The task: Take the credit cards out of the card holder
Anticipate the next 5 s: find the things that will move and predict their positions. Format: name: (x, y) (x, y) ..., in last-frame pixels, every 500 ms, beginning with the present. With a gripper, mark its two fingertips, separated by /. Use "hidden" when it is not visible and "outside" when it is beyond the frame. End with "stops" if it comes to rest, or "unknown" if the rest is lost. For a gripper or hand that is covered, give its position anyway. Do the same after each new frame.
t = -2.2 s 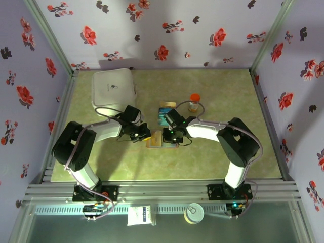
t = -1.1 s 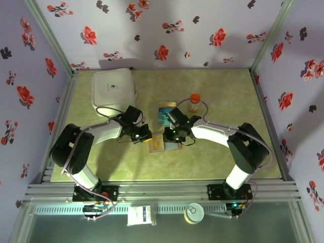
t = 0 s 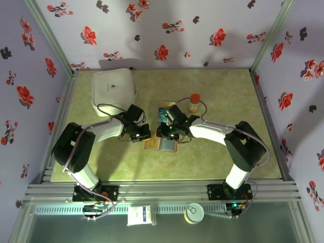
robot's right gripper: (158, 135)/(161, 136) (154, 137)/(158, 138) (156, 140)/(160, 142) (159, 140)/(163, 141) (156, 137)/(159, 138) (156, 141)/(160, 142) (159, 141)/(163, 142) (156, 141)/(160, 142) (159, 142)/(163, 143) (159, 139)/(163, 140) (161, 140)/(165, 141)

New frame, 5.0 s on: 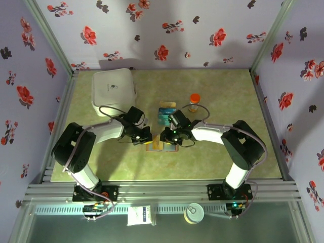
gold credit card: (157, 142) (157, 142) (157, 142) (157, 142) (158, 142) (161, 142) (163, 142) (164, 141) (164, 141) (165, 139) (165, 127)
robot's right gripper: (161, 140)/(165, 141) (161, 139)/(164, 140) (160, 140)/(163, 141) (160, 141)/(162, 141) (161, 140)/(162, 141) (167, 140)/(167, 140) (167, 139)/(167, 139) (165, 139)/(166, 139) (165, 140)/(165, 140) (166, 137)/(166, 137) (167, 126)/(167, 126)

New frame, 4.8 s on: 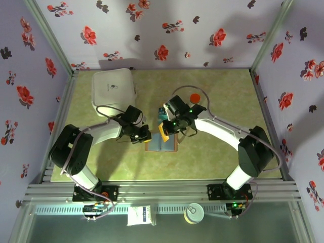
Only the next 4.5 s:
gold credit card: (164, 132) (167, 119) (168, 105) stops
robot's left gripper: (151, 139)/(151, 139) (148, 139)/(148, 139) (145, 139)/(145, 139) (143, 140)/(143, 140) (141, 141)/(142, 140) (127, 137)/(137, 132) (106, 125)/(123, 120) (93, 115)/(111, 113) (89, 113)/(107, 111) (89, 113)/(106, 112)
robot's right gripper: (166, 131)/(166, 131) (169, 119)/(169, 119) (169, 102)/(169, 102) (170, 100)/(171, 100) (169, 102)/(170, 100) (175, 104)/(182, 95) (195, 115)/(212, 107) (214, 119)/(232, 119) (217, 112)/(235, 115) (217, 112)/(234, 115)

